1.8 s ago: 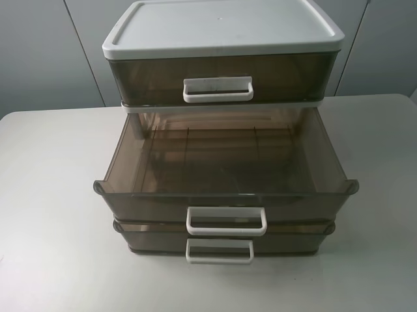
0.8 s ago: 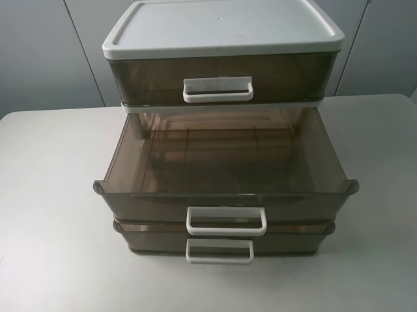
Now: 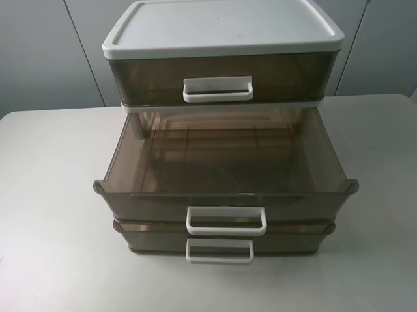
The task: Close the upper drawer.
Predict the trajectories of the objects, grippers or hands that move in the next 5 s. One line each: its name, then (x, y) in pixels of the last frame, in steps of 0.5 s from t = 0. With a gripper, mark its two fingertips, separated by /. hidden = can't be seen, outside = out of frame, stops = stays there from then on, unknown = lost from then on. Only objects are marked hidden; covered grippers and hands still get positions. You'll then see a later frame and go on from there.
translucent brown drawer with white handle: (224, 157) (224, 157) (224, 157) (224, 157) (224, 157) (224, 157) (224, 157) (223, 140) (222, 124) (222, 112) (222, 108)
black robot gripper: outside outside (302, 66)/(282, 136) (236, 170)/(222, 247) (225, 213)/(214, 285) (228, 214)/(220, 283) (231, 210)/(227, 276) (229, 182)/(227, 245) (229, 152)/(223, 212) (226, 136)/(219, 196) (221, 126)/(210, 188)

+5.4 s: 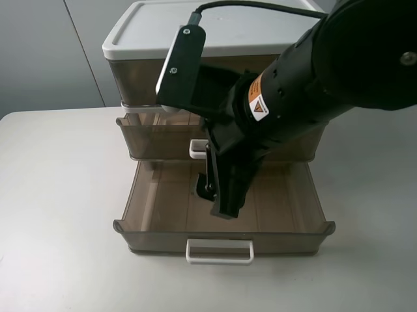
translucent brown drawer with white handle: (222, 107) (222, 107) (222, 107) (222, 106) (222, 106) (222, 102) (222, 99) stops
black robot gripper: (218, 119)/(200, 184) (221, 146)/(199, 211) (223, 155)/(201, 221) (224, 152)/(202, 217) (222, 147)/(200, 212) (220, 137)/(196, 201) (216, 130)/(191, 192) (214, 121)/(187, 185) (221, 110)/(192, 176) (326, 123)/(301, 203) outside

